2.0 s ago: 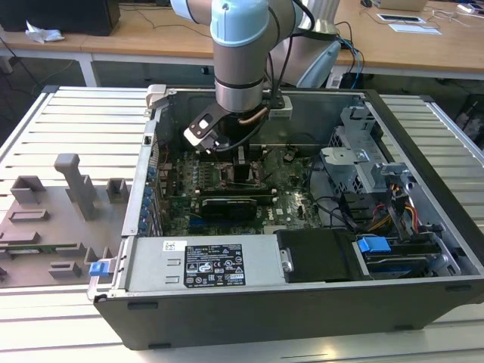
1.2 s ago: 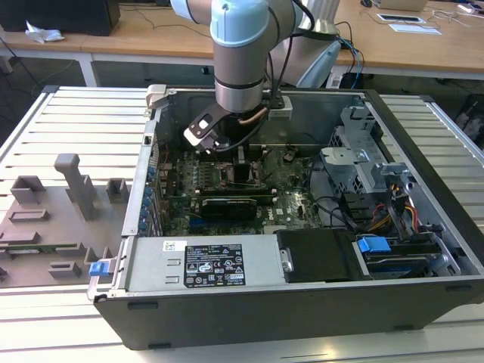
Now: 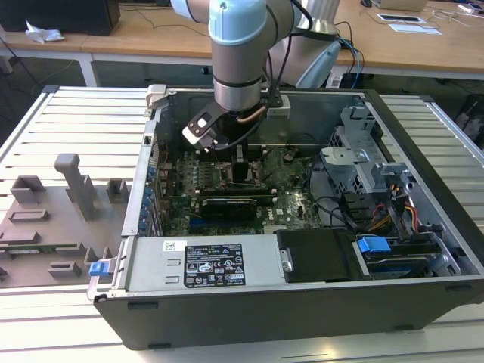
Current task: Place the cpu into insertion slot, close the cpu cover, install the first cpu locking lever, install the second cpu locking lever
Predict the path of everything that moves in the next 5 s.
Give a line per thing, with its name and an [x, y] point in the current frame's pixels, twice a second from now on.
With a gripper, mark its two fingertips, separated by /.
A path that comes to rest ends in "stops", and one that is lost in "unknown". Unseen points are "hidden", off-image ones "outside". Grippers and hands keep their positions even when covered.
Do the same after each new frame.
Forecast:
gripper: [239, 185]/[237, 167] [239, 184]/[237, 166] [239, 184]/[237, 166] [239, 179]/[237, 162] [239, 170]/[238, 161] [239, 157]/[239, 157] [240, 151]/[240, 150] stops

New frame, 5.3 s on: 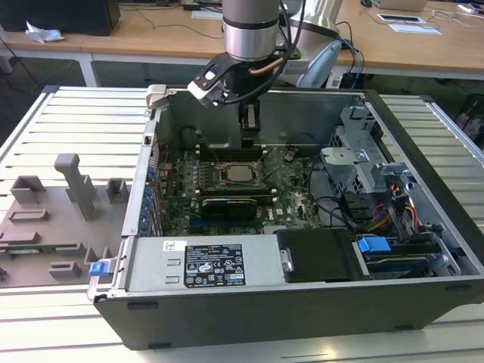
gripper: [247, 148]/[247, 148] [253, 148]/[253, 148] [259, 148]/[259, 148] [268, 148]/[268, 148] [274, 148]/[273, 148] [279, 148]/[279, 148] [285, 148]/[285, 148] [293, 148]/[293, 148] [299, 148]/[299, 148] [299, 151]/[298, 151] [296, 153]/[296, 152]

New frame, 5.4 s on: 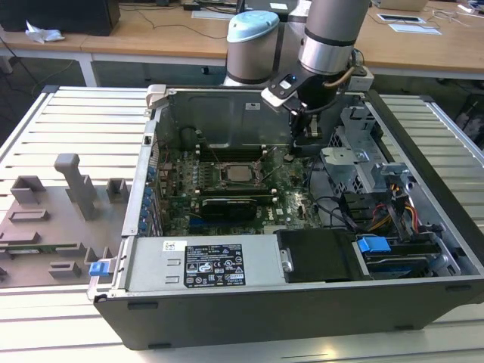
metal CPU cover frame: [269, 164] [268, 164] [267, 163] [265, 162] [261, 161] [258, 161] [256, 160] [246, 165] [240, 173] stops
gripper: [293, 154]/[293, 154] [288, 159]/[288, 158] [284, 159]/[283, 159] [279, 159]/[279, 159] [275, 159]/[275, 159] [271, 159]/[271, 159] [268, 159]/[268, 159] [265, 159]/[265, 159] [263, 159]/[263, 159] [260, 159]/[260, 159] [254, 159]/[254, 159]

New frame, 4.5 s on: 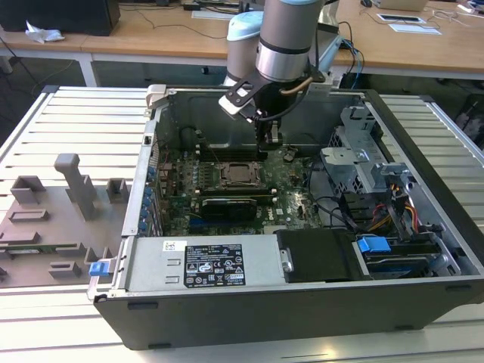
gripper: [260, 159]/[260, 159] [254, 159]/[254, 159] [252, 159]/[252, 159] [248, 159]/[248, 159] [245, 159]/[245, 159] [243, 160]/[243, 159] [239, 161]/[239, 161] [237, 163]/[237, 163] [236, 166]/[236, 166] [234, 169]/[234, 169] [224, 173]/[224, 173]

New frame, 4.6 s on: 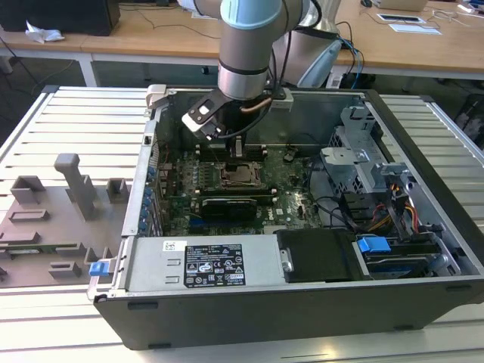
gripper: [233, 170]/[233, 170] [224, 173]/[224, 173] [224, 174]/[224, 174] [233, 174]/[233, 174] [238, 173]/[238, 173] [238, 165]/[238, 165] [239, 156]/[239, 156] [240, 151]/[239, 150] stops

